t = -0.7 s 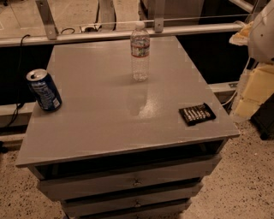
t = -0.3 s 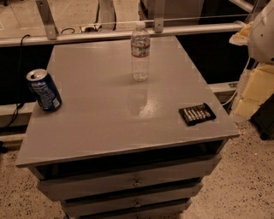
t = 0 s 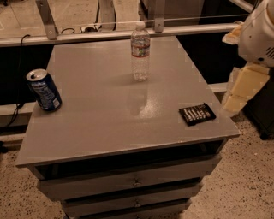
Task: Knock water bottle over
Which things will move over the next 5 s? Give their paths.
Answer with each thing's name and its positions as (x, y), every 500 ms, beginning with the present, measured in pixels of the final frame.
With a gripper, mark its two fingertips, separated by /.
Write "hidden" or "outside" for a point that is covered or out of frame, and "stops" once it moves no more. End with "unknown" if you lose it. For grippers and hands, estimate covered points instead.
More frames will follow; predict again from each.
clear plastic water bottle: (140, 53) (140, 53) (140, 53) (140, 53) (140, 53) (140, 53) (140, 50) (142, 47) (144, 53) (143, 66) (139, 77)
robot gripper with yellow fingers: (226, 113)/(223, 40) (195, 100)/(202, 38) (171, 88)/(184, 35) (151, 79)/(168, 32) (136, 73)/(153, 32) (127, 64)/(143, 32) (128, 53)/(139, 31) (132, 47)/(138, 31) (132, 57)/(135, 38) (132, 73)/(131, 51) (129, 86)/(124, 63)

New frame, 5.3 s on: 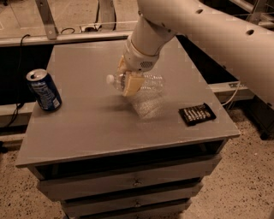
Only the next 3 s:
clear plastic water bottle: (137, 83) (135, 86) (132, 88) (131, 90) (131, 90) (132, 91) (133, 91)
robot gripper with yellow fingers: (127, 95)/(120, 71) (129, 104)/(115, 70) (131, 112)/(110, 68) (133, 119)/(108, 68) (135, 119)/(110, 68) (146, 110)/(126, 58) (166, 91)/(151, 39)

